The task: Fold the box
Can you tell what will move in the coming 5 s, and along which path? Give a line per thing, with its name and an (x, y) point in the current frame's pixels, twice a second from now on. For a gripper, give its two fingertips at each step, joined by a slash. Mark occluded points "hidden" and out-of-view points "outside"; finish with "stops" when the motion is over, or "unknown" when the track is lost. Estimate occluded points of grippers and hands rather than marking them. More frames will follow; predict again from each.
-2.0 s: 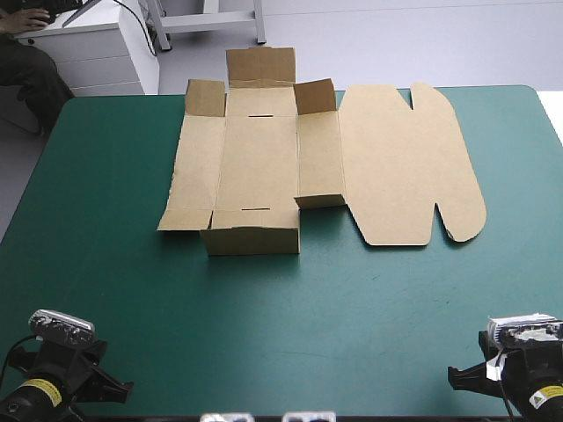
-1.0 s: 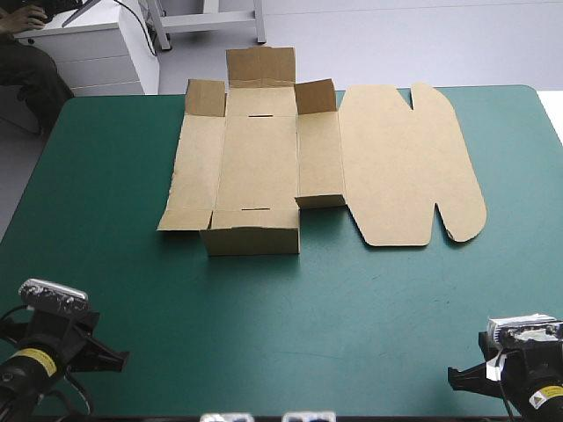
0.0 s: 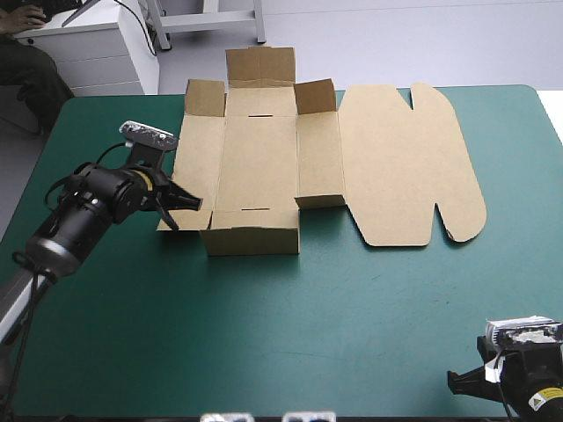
brown cardboard box: (322, 162) (322, 162) (322, 162) (322, 162) (322, 162) (323, 162) (329, 160) (332, 159) (328, 162) (356, 157) (364, 173)
left gripper: (157, 179)/(163, 181) (158, 169)/(160, 172) (158, 159)/(158, 162) (160, 153)/(155, 158) (166, 162)/(151, 173) (189, 177)/(171, 189) (216, 183)/(194, 191) (215, 189)/(212, 192) (207, 171)/(204, 173) (228, 138)/(225, 138) (243, 115)/(239, 113)

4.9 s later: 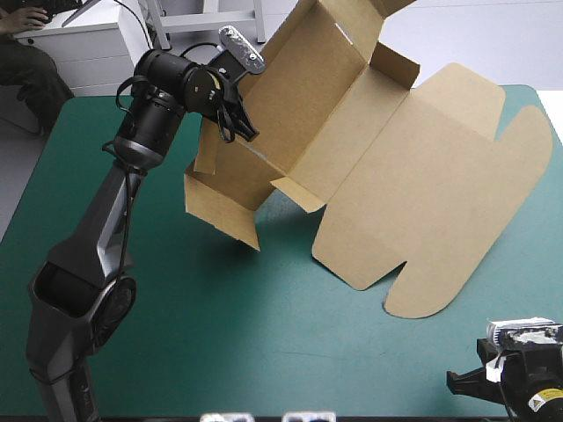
brown cardboard box: (368, 161) (352, 211) (361, 255) (366, 254) (374, 256) (379, 258) (379, 258) (373, 258) (371, 258) stops
left gripper: (234, 113)/(230, 112) (270, 125)/(268, 121) (292, 170)/(290, 165) (305, 173)/(304, 168) (313, 176)/(313, 171) (314, 179)/(314, 174) (313, 178)/(313, 173) (313, 169)/(313, 163) (313, 164)/(313, 159) (312, 162)/(312, 156) (310, 160)/(310, 155)
right gripper: (498, 369)/(503, 368) (498, 369)/(503, 368) (498, 369)/(503, 368) (501, 368)/(506, 367) (507, 335)/(512, 334) (512, 253)/(518, 252) (509, 164)/(514, 163) (487, 136)/(491, 134) (474, 140)/(478, 138) (476, 160)/(479, 157) (473, 186)/(476, 181)

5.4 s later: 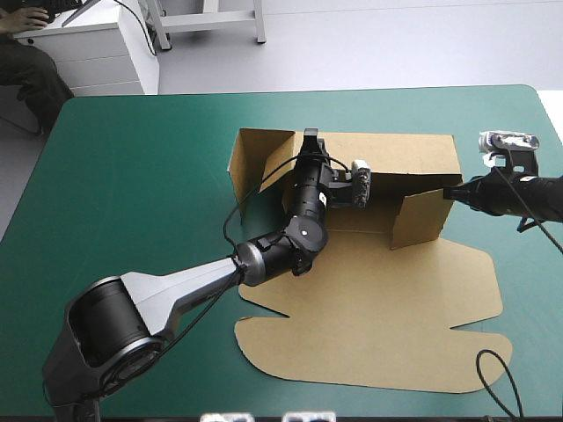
brown cardboard box: (366, 259) (365, 259) (365, 259) (367, 257) (367, 256) (367, 256) (360, 262) (352, 268) (345, 274) (337, 279) (329, 284)
left gripper: (310, 160)/(310, 155) (309, 160)/(309, 155) (309, 160)/(309, 155) (310, 161)/(310, 156) (305, 164)/(305, 156) (324, 202)/(327, 166) (271, 180)/(269, 154) (216, 156)/(209, 141) (165, 139)/(153, 133) (126, 146)/(116, 141) (87, 153)/(79, 148)
right gripper: (468, 206)/(471, 200) (451, 220)/(454, 199) (442, 218)/(441, 196) (437, 199)/(443, 180) (433, 194)/(436, 189) (434, 192)/(437, 187) (424, 188)/(428, 184) (414, 185)/(418, 182) (405, 182)/(410, 180) (400, 184)/(405, 181) (395, 185)/(400, 183)

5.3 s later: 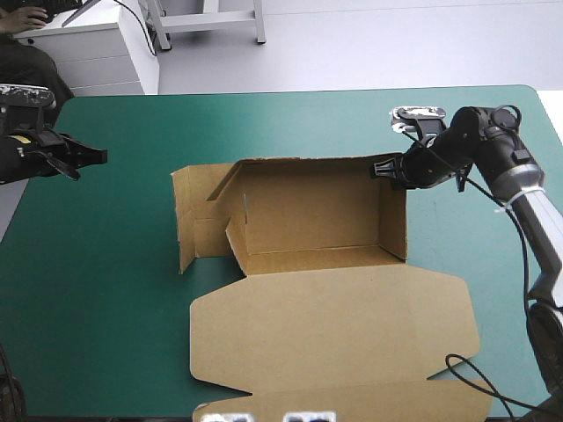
brown cardboard box: (325, 287) (327, 285) (325, 285) (326, 284) (327, 282) (329, 279) (328, 252) (316, 238) (303, 228) (295, 222) (289, 215)
left gripper: (65, 156)/(57, 153) (64, 159)/(60, 156) (66, 162)/(62, 159) (70, 167)/(66, 165) (70, 169)/(67, 166) (70, 170)/(68, 168) (85, 173)/(83, 169) (134, 150)/(133, 146) (153, 135)/(153, 129) (170, 133)/(169, 127) (177, 132)/(176, 126)
right gripper: (392, 186)/(397, 184) (380, 168)/(389, 167) (382, 139)/(397, 141) (388, 132)/(403, 135) (384, 154)/(395, 155) (381, 176)/(387, 175) (394, 154)/(399, 153) (389, 139)/(393, 139) (380, 134)/(385, 133) (372, 122)/(376, 122) (365, 111)/(369, 111)

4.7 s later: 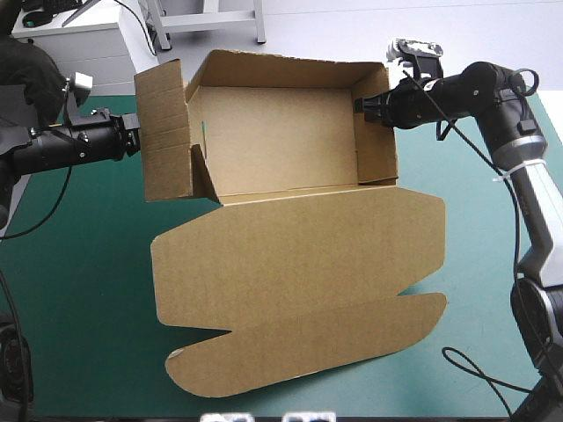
brown cardboard box: (292, 220) (287, 212) (284, 216) (280, 221) (276, 228) (270, 238) (261, 251) (252, 263) (250, 275) (261, 286) (272, 297)
left gripper: (175, 133)/(174, 127) (178, 132)/(177, 126) (184, 132)/(183, 125) (190, 132)/(189, 125) (191, 139)/(190, 133) (185, 160)/(184, 155) (177, 171)/(171, 167) (170, 179)/(156, 177) (171, 188)/(153, 186) (188, 198)/(172, 196) (205, 208)/(192, 206)
right gripper: (369, 118)/(373, 118) (363, 108)/(367, 108) (355, 111)/(360, 111) (348, 113)/(352, 113) (337, 117)/(341, 117) (319, 123)/(323, 122) (314, 136)/(319, 135) (315, 151)/(320, 151) (319, 167)/(324, 166) (330, 182)/(336, 181) (341, 196)/(347, 196)

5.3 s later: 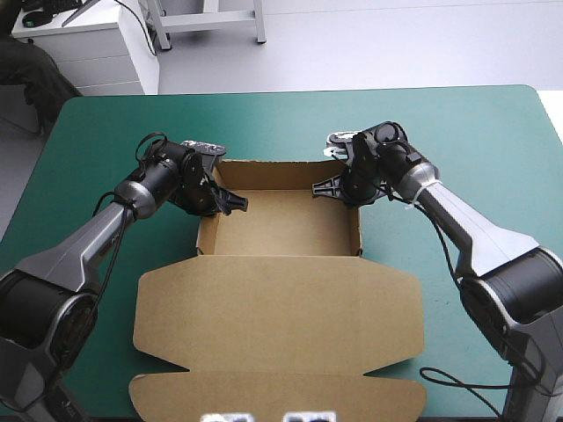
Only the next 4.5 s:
brown cardboard box: (279, 303) (278, 303) (277, 302) (276, 302) (275, 302) (275, 302) (275, 302) (276, 301) (305, 297) (385, 272)
left gripper: (216, 215)/(204, 212) (216, 216)/(206, 213) (216, 217)/(208, 215) (221, 219)/(203, 215) (220, 197)/(196, 191) (178, 165)/(155, 160) (132, 237)/(112, 232) (102, 330)/(90, 326) (79, 365)/(72, 363) (70, 379)/(64, 377)
right gripper: (348, 206)/(355, 206) (347, 208)/(356, 208) (345, 211)/(357, 210) (341, 202)/(360, 201) (337, 178)/(362, 177) (341, 171)/(368, 170) (344, 194)/(369, 193) (348, 220)/(362, 219) (368, 216)/(375, 215) (455, 192)/(461, 192)

